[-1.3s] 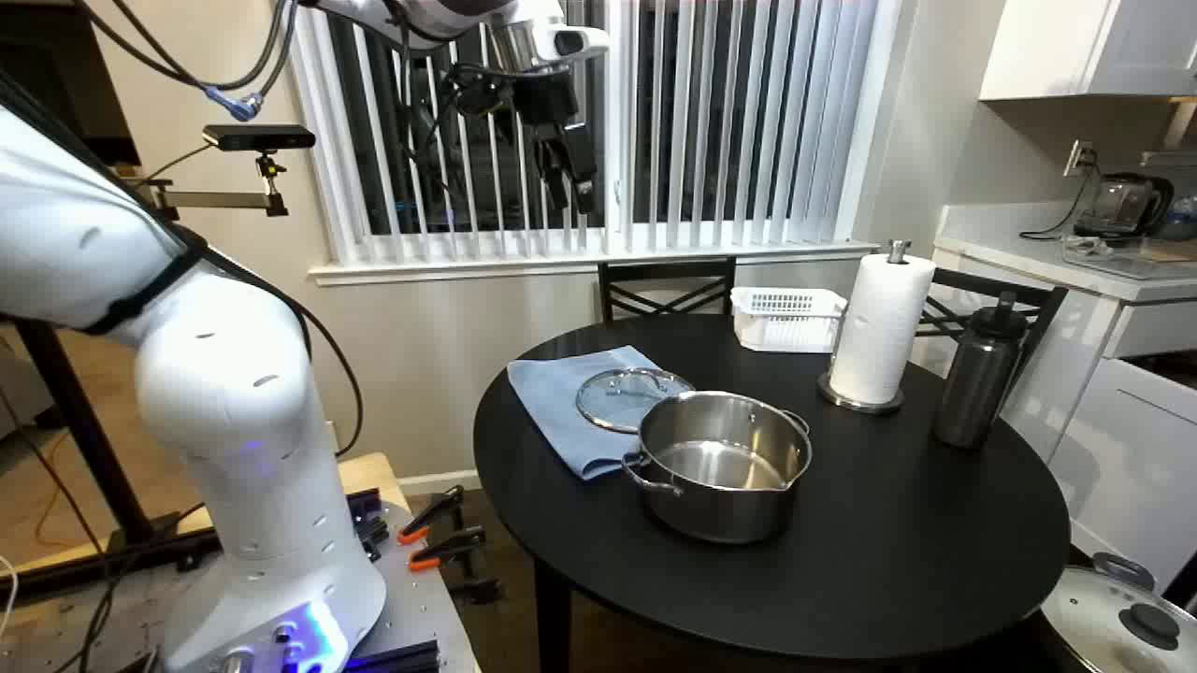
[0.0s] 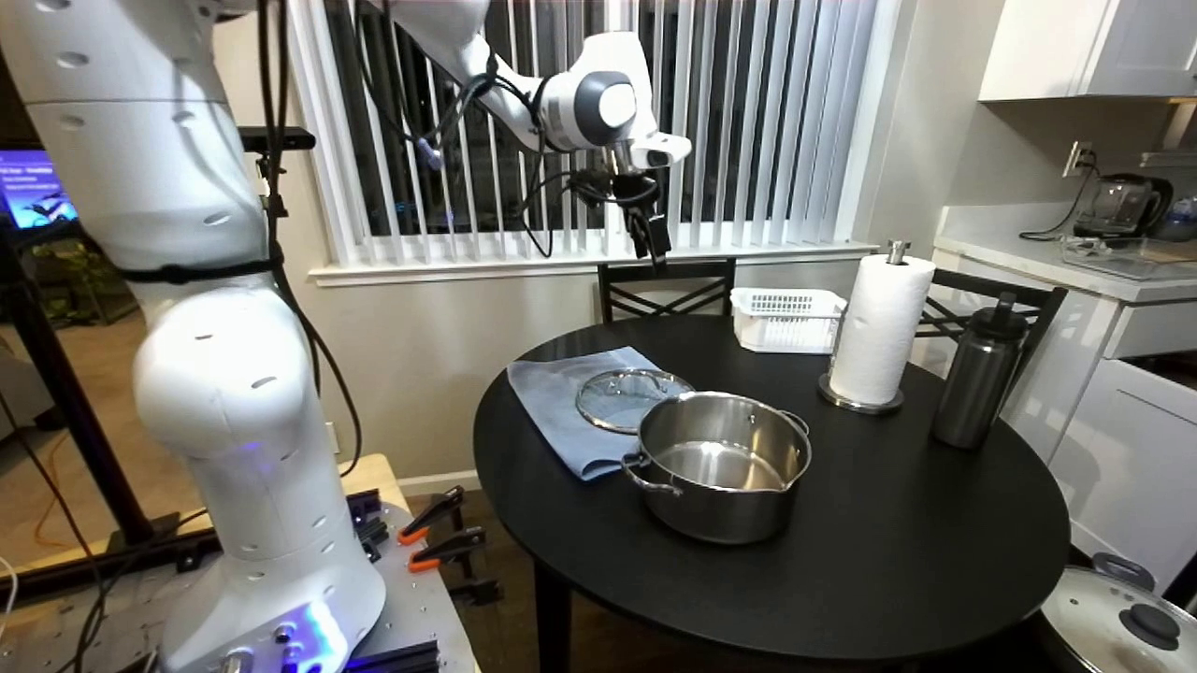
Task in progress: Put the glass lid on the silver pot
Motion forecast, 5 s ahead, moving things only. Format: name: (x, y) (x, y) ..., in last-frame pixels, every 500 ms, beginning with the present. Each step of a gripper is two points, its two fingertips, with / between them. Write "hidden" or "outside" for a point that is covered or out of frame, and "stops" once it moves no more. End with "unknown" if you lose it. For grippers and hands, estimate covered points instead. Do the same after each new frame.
glass lid: (634, 398) (634, 398) (634, 398) (634, 398) (634, 398) (634, 398) (634, 398) (636, 392) (637, 363) (646, 357) (656, 365)
gripper: (662, 272)/(645, 256) (666, 275)/(649, 260) (659, 321)/(650, 302) (649, 365)/(645, 342) (642, 378)/(640, 355) (638, 378)/(639, 362) (633, 380)/(634, 374) (633, 377)/(634, 373) (630, 344)/(630, 339) (644, 339)/(645, 334) (651, 344)/(652, 339)

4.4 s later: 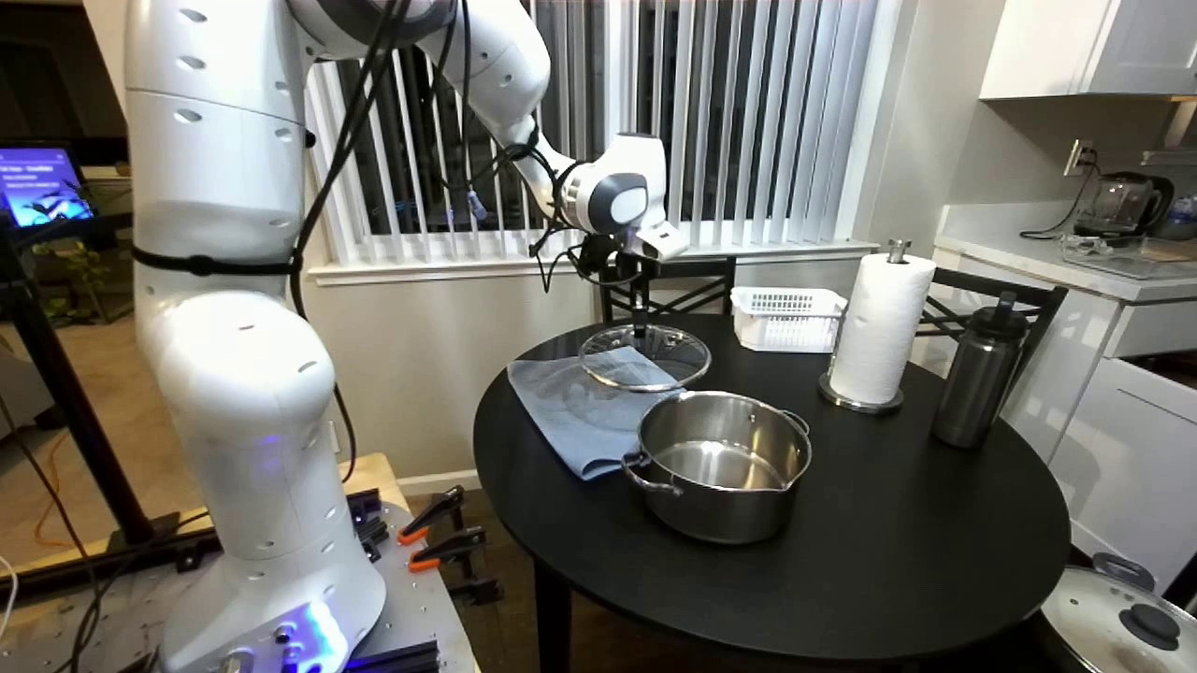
glass lid: (643, 355) (654, 363) (685, 389) (707, 408) (714, 421) (717, 430) (721, 432) (723, 434) (729, 436) (737, 435) (739, 434)
gripper: (640, 337)/(640, 332) (651, 343)/(652, 338) (677, 363)/(679, 358) (703, 385)/(707, 379) (708, 397)/(713, 392) (710, 402)/(716, 397) (714, 402)/(721, 398) (722, 395)/(729, 391) (723, 407)/(730, 403) (733, 405)/(740, 400) (730, 401)/(746, 391)

